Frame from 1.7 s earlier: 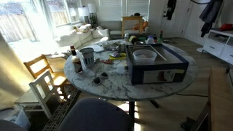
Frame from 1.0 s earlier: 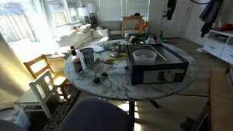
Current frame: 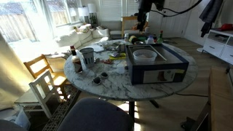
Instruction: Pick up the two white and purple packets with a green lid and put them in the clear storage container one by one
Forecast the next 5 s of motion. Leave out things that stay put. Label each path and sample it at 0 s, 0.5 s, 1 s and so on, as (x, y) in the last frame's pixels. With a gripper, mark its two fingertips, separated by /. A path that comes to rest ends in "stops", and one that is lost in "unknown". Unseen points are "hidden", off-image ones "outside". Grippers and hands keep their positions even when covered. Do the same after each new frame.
white and purple packet: (115, 55) (115, 55) (115, 55) (115, 55) (115, 55) (115, 55) (115, 55) (115, 55) (113, 53) (112, 53) (110, 52)
gripper: (141, 32)/(139, 30) (127, 35)/(120, 35) (121, 43)/(113, 43) (120, 42)/(112, 43) (117, 46)/(108, 47) (116, 49)/(108, 50) (116, 49)/(108, 51) (115, 52)/(107, 53) (112, 52)/(108, 53) (110, 51)/(108, 52) (107, 49)/(105, 49)

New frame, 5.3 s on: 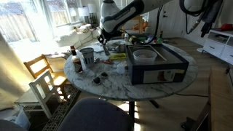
white and purple packet: (106, 51) (110, 44) (116, 39) (129, 33) (139, 31) (146, 33) (139, 41) (135, 49) stops
gripper: (104, 44)/(103, 45) (107, 36)/(105, 37) (113, 32)/(111, 33) (125, 24)/(123, 26) (141, 20)/(138, 21) (145, 22)/(142, 23) (139, 31)/(137, 32) (138, 35)/(133, 37) (130, 30)/(118, 33) (124, 31)/(114, 33) (120, 34)/(111, 33)

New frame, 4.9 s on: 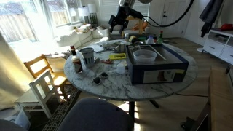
white and purple packet: (96, 60) (96, 60) (96, 60) (96, 60) (96, 60) (95, 60) (96, 57) (99, 48) (101, 40) (98, 37) (95, 37)
gripper: (120, 34)/(111, 33) (119, 40)/(112, 37) (110, 49)/(102, 45) (103, 55)/(96, 53) (101, 59)/(96, 58) (97, 59)/(97, 59) (98, 56)/(98, 56) (102, 46)/(102, 46) (104, 36)/(104, 36) (99, 34)/(99, 34) (96, 36)/(96, 36)

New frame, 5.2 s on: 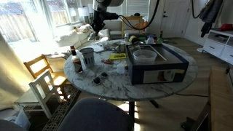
white and purple packet: (93, 36) (97, 35) (101, 34) (105, 33) (121, 37) (136, 40) (140, 38) (140, 39) (141, 47) (142, 50) (142, 50)
gripper: (96, 35)/(96, 35) (95, 37)/(95, 37) (99, 33)/(98, 33) (109, 30)/(109, 31) (125, 35)/(124, 35) (143, 40)/(142, 40) (145, 35)/(145, 36) (145, 38)/(145, 38) (146, 40)/(144, 42) (146, 35)/(140, 41) (143, 18)/(134, 21)

